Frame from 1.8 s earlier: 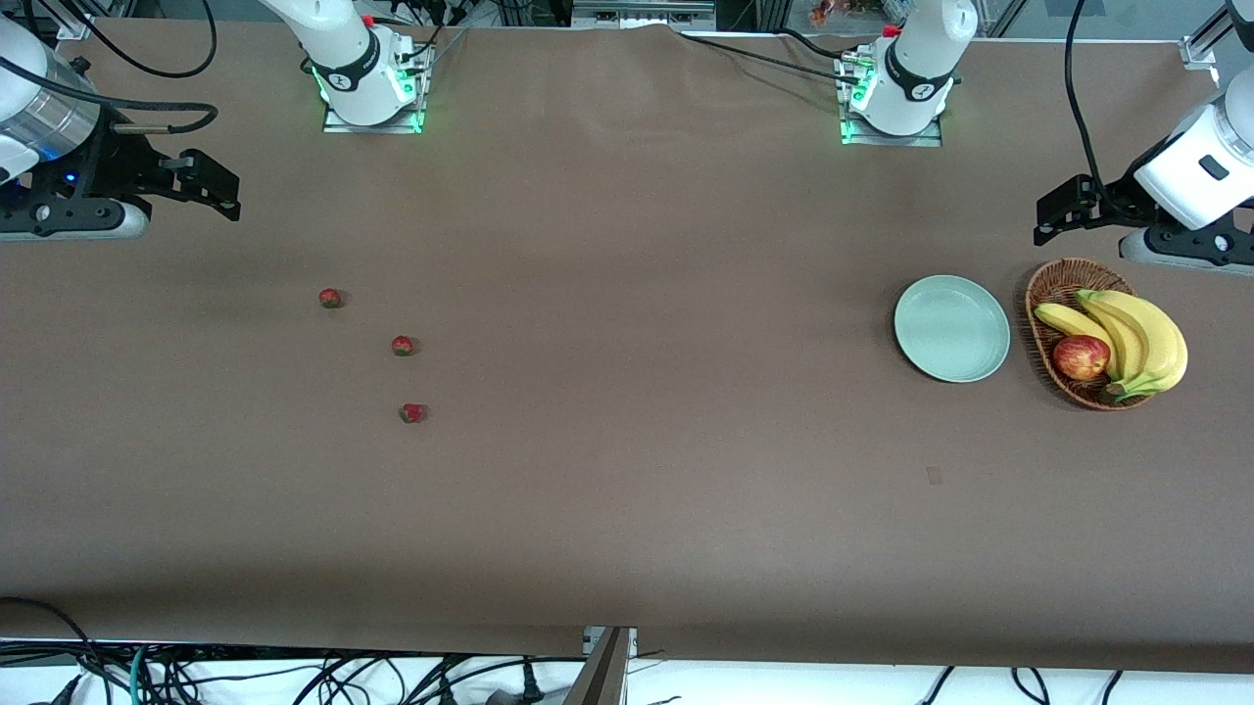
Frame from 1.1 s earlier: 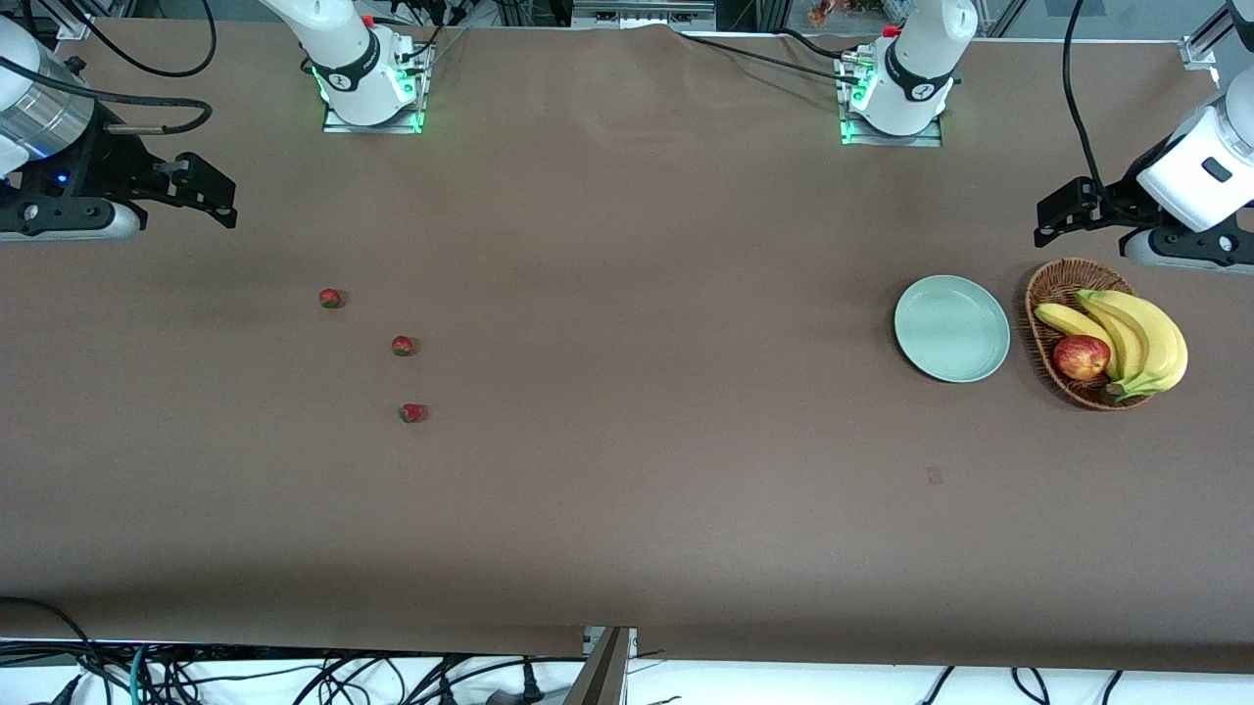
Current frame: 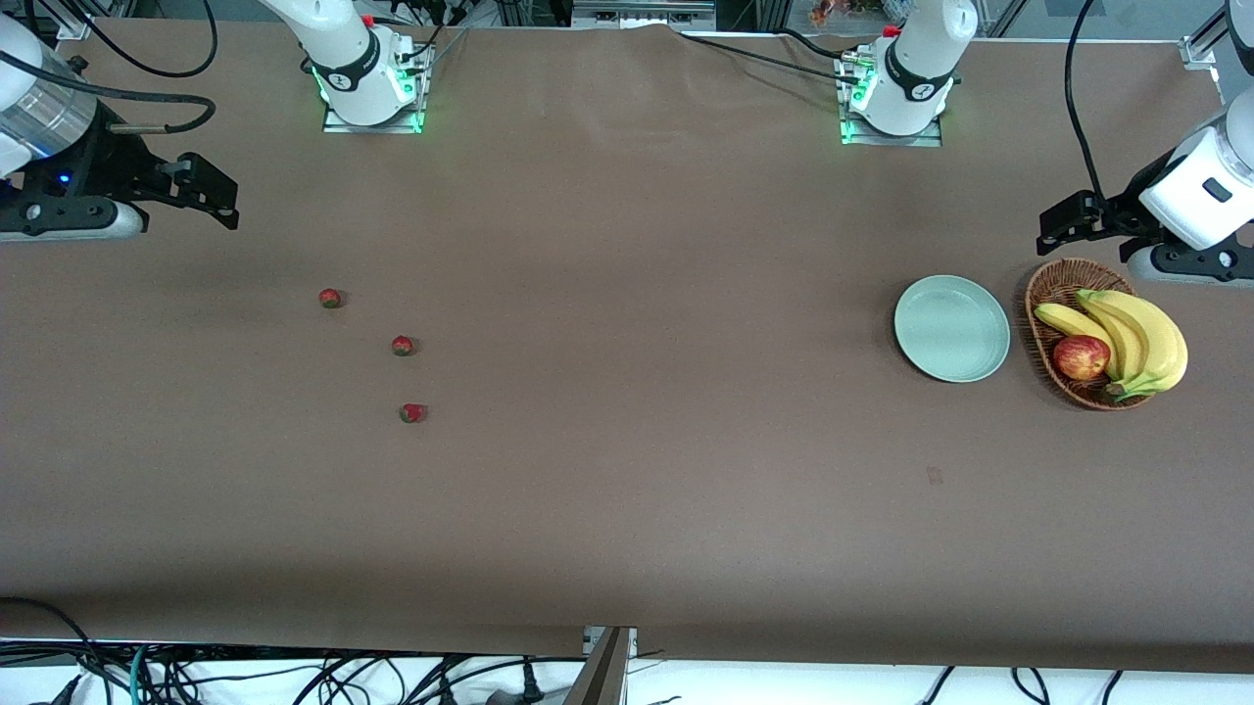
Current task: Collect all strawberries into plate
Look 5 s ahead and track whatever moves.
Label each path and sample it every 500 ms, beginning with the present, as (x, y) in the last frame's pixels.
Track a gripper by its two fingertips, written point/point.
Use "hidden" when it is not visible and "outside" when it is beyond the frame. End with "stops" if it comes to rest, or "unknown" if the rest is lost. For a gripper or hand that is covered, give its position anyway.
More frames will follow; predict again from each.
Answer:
red strawberry: (402, 345) (402, 345) (402, 345) hidden hidden hidden hidden hidden (768, 341) stops
robot's left gripper: (1040, 248)/(1116, 254) (1038, 247)/(1114, 254) (1036, 247)/(1112, 254) (1035, 248)/(1111, 254) (1035, 248)/(1111, 255) (1035, 248)/(1111, 255) (1035, 248)/(1110, 255) (1035, 248)/(1110, 255) (1023, 252)/(1096, 258) (988, 271)/(1055, 278) (887, 291)/(949, 298)
robot's right gripper: (153, 226)/(234, 224) (271, 288)/(334, 283) (343, 326)/(395, 322) (374, 346)/(418, 342) (392, 348)/(415, 346) (414, 350)/(431, 349) (567, 341)/(584, 345) (718, 319)/(733, 324) (727, 324)/(751, 334) (630, 349)/(671, 366) (463, 378)/(511, 381)

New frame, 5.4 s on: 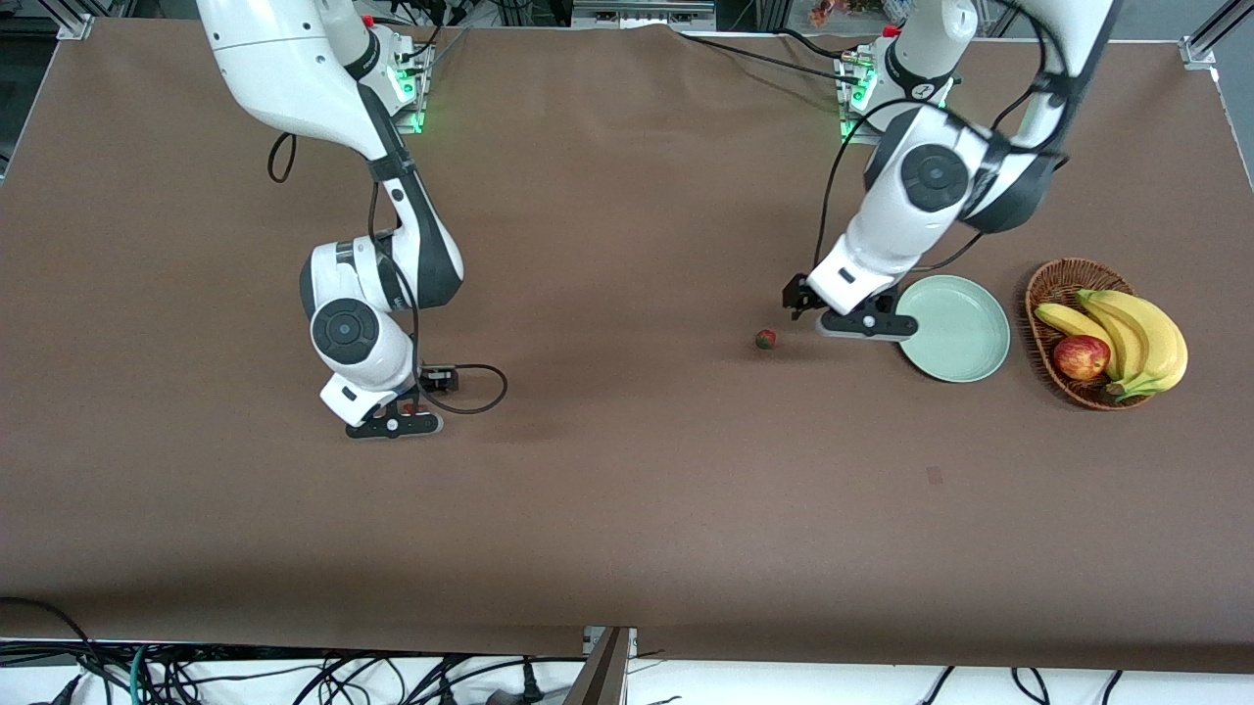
red strawberry: (764, 339) (760, 339) hidden hidden hidden hidden hidden hidden hidden (984, 350) (982, 349)
red strawberry: (411, 413) (411, 413) (411, 413) (411, 413) hidden hidden hidden hidden hidden (732, 328) (754, 334)
robot's left gripper: (796, 314)/(852, 318) (756, 344)/(807, 344) (751, 347)/(799, 346) (749, 342)/(789, 341) (762, 339)/(779, 338) (801, 336)/(818, 335) (981, 331)/(1000, 332) (995, 334)/(1011, 337) (980, 333)/(1012, 339) (976, 331)/(1028, 340) (916, 329)/(972, 330)
robot's right gripper: (393, 393)/(440, 391) (375, 398)/(419, 395) (384, 399)/(423, 398) (391, 409)/(425, 408) (399, 415)/(418, 414) (415, 410)/(433, 410) (484, 389)/(503, 391) (606, 347)/(623, 353) (702, 314)/(717, 321) (695, 320)/(725, 335) (573, 339)/(614, 352)

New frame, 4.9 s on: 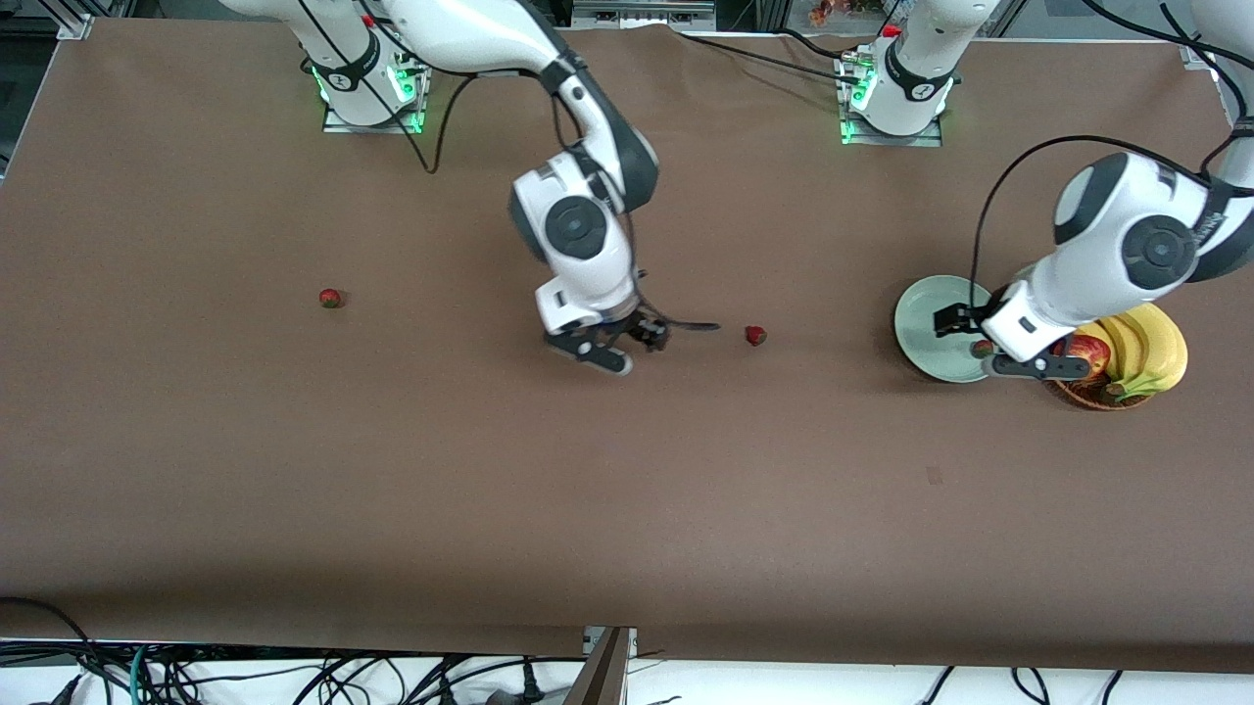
red strawberry: (754, 335) (754, 331) hidden hidden hidden hidden hidden hidden (950, 354) (943, 359) (937, 360)
red strawberry: (329, 298) (329, 298) hidden (329, 298) hidden hidden hidden hidden hidden hidden (713, 315)
robot's left gripper: (939, 330)/(995, 333) (809, 317)/(864, 314) (735, 315)/(786, 308) (740, 332)/(787, 324) (741, 331)/(772, 325) (758, 337)/(774, 334) (869, 348)/(887, 344) (953, 346)/(970, 344) (948, 347)/(969, 344) (942, 351)/(993, 347) (933, 357)/(987, 354)
robot's right gripper: (611, 332)/(649, 348) (444, 344)/(490, 346) (330, 326)/(373, 320) (290, 309)/(331, 301) (307, 308)/(344, 301) (317, 305)/(345, 300) (323, 300)/(339, 297) (403, 341)/(420, 339) (550, 343)/(566, 346) (673, 326)/(687, 333) (704, 309)/(728, 321)

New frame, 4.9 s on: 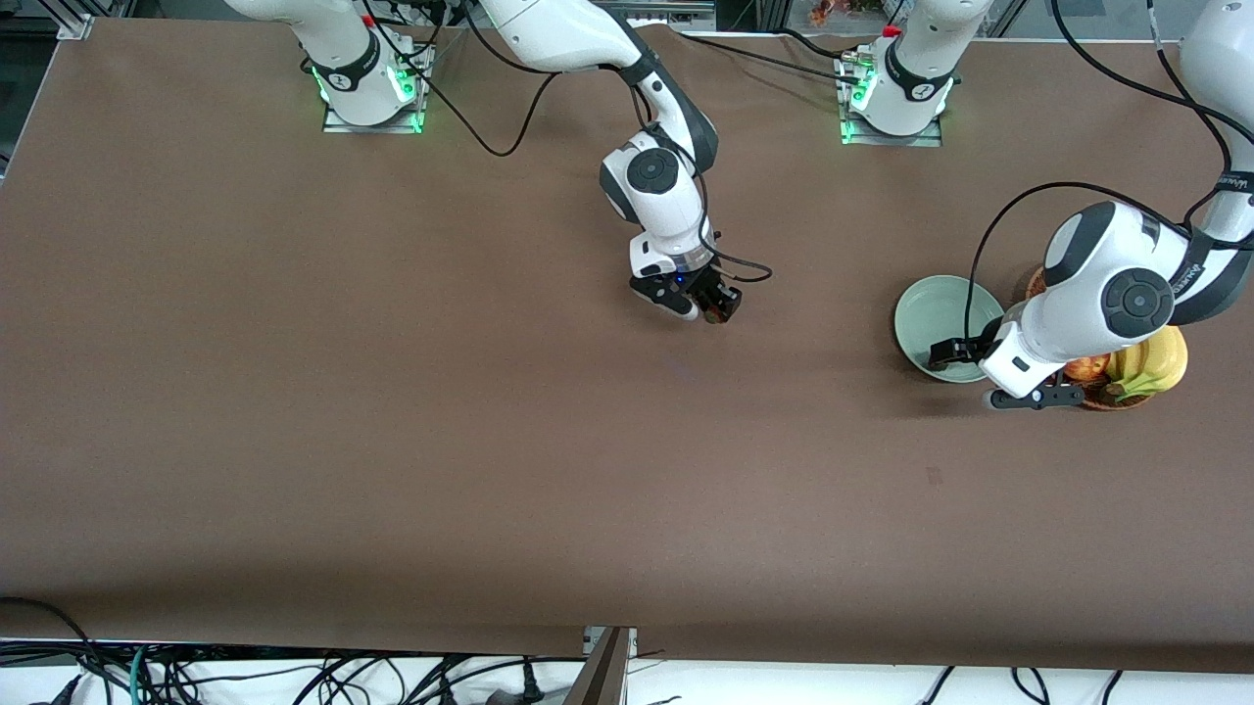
red strawberry: (713, 315) (713, 312) (713, 311) hidden hidden hidden hidden hidden hidden hidden (958, 350)
robot's left gripper: (937, 357)/(991, 354) (895, 354)/(949, 349) (808, 343)/(860, 334) (707, 317)/(757, 311) (688, 306)/(736, 301) (704, 308)/(722, 306) (757, 327)/(774, 324) (900, 341)/(917, 340) (945, 338)/(963, 338) (952, 341)/(1004, 343) (990, 336)/(1054, 337)
robot's right gripper: (706, 310)/(725, 319) (667, 319)/(707, 343) (545, 310)/(599, 334) (408, 271)/(471, 288) (295, 245)/(364, 258) (205, 217)/(276, 222) (174, 223)/(249, 225) (154, 235)/(231, 238) stops

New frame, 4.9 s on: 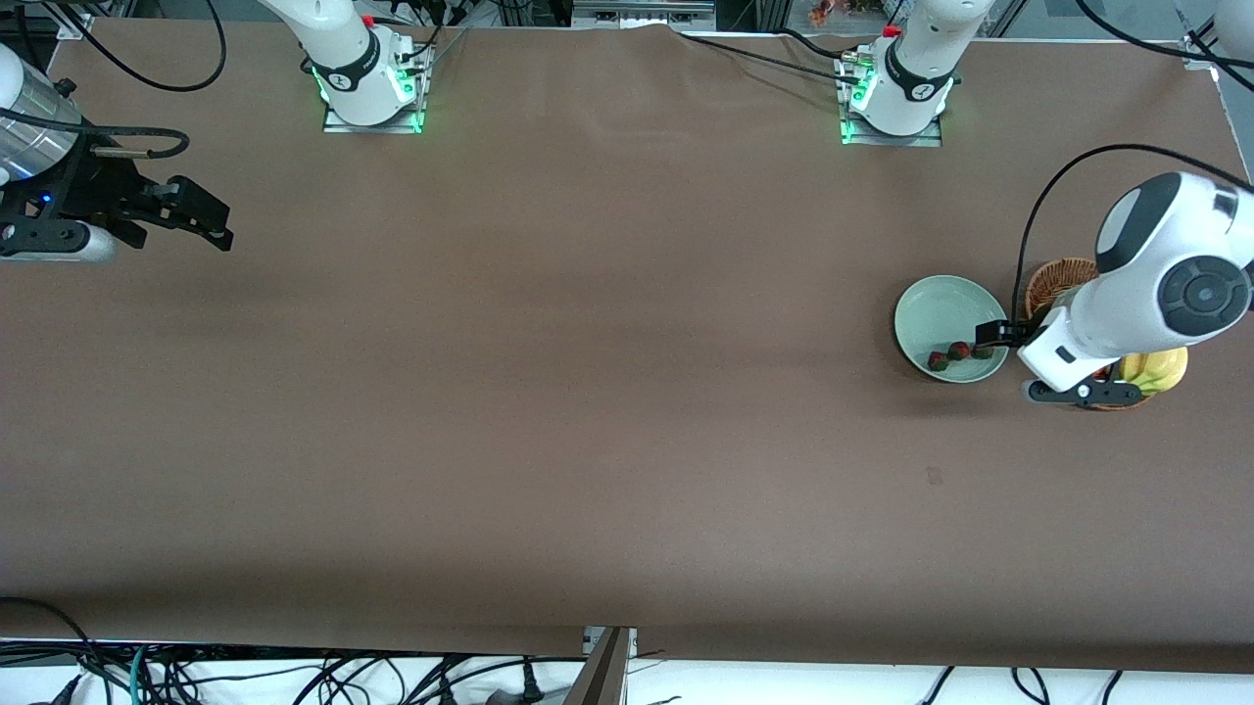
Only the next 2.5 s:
robot's left gripper: (984, 339)/(1047, 341) (1005, 333)/(1069, 336) (1015, 315)/(1085, 319) (1012, 286)/(1088, 288) (1020, 268)/(1096, 269) (1021, 251)/(1096, 252)

